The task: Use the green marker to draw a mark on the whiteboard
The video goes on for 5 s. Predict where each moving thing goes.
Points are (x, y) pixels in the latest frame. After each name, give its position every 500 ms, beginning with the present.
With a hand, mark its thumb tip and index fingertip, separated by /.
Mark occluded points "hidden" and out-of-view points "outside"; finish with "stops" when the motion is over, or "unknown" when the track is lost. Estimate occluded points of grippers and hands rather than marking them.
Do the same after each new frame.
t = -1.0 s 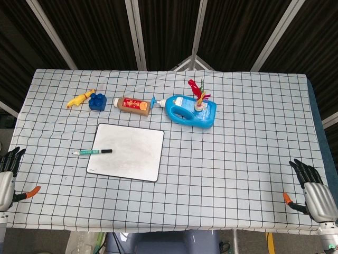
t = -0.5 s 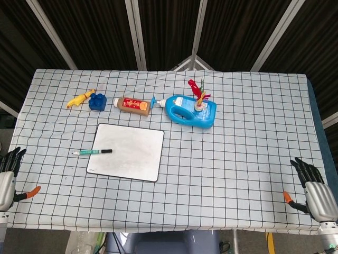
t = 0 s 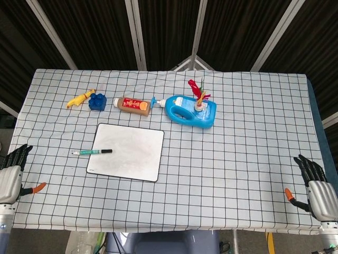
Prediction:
green marker: (92, 152) (92, 152) (92, 152) (92, 152) (93, 152) (106, 138) (134, 140) (140, 141) (143, 142) (140, 142) (132, 138)
left robot hand: (46, 183)/(32, 146) (67, 155)/(63, 141) (86, 156)/(85, 146) (93, 155)/(93, 149) (94, 154)/(94, 150) (108, 140)/(108, 135) (134, 143)/(133, 137) (140, 144)/(140, 139) (143, 145)/(143, 140) (140, 145)/(140, 139) (132, 141)/(131, 136)

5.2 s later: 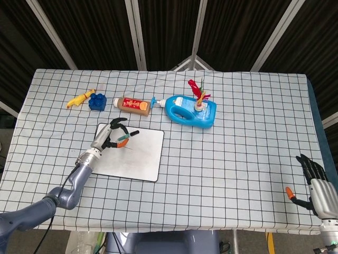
green marker: (128, 137) (134, 139) (142, 143) (145, 144) (145, 146) (135, 149) (122, 147) (109, 145) (92, 147) (71, 151) (78, 150)
left robot hand: (128, 139)/(127, 134) (134, 142)/(134, 137) (143, 145)/(142, 140) (145, 147)/(145, 141) (146, 148)/(145, 143) (136, 152)/(135, 147) (122, 150)/(121, 145) (110, 148)/(110, 143) (93, 150)/(93, 145) (75, 153)/(73, 148) (75, 157)/(73, 146)

